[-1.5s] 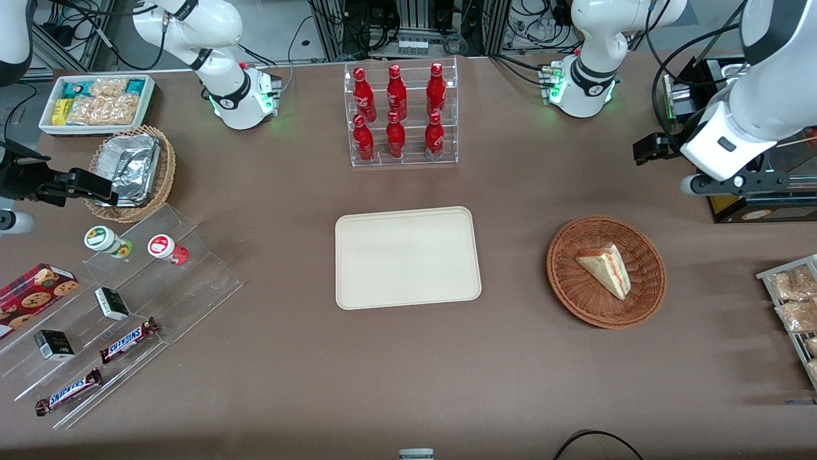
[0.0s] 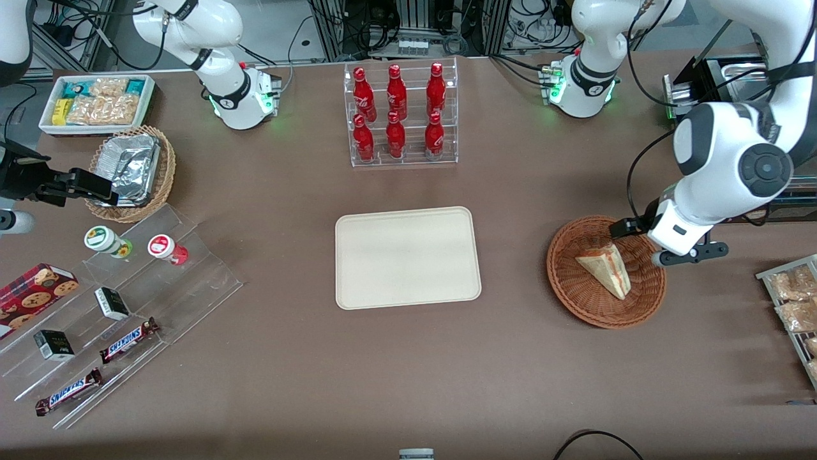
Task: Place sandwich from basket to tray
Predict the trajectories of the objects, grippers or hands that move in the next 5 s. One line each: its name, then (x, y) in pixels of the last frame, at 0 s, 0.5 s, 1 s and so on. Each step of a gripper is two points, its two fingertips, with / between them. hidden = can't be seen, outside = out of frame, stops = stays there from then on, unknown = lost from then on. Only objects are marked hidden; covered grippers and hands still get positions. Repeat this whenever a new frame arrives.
triangular sandwich: (606, 270) (606, 270) (606, 270) (609, 269) (612, 268) (574, 261) (514, 255) (452, 249) (418, 250) (412, 255) (412, 259)
gripper: (615, 236)/(653, 229) (611, 262)/(636, 239) (604, 271)/(625, 247) (596, 273)/(616, 249) (603, 261)/(611, 253) (577, 248)/(583, 245) (507, 225)/(513, 224) (447, 219)/(453, 218) (410, 225)/(416, 224) (407, 240)/(413, 239) (409, 244)/(415, 242)

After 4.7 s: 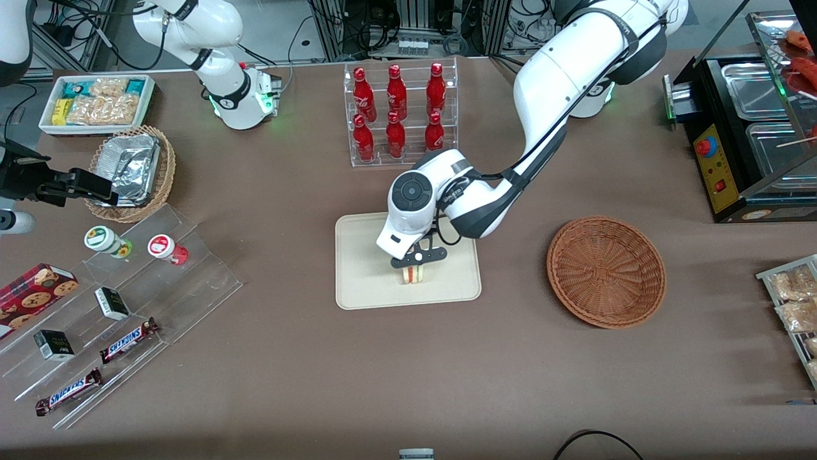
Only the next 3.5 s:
gripper: (408, 241)/(414, 240) (405, 245)/(417, 243) (393, 251)/(428, 242) (434, 255)/(473, 247) (501, 255)/(543, 249) (535, 246)/(579, 242) (598, 212)/(646, 212) (634, 175)/(684, 174)

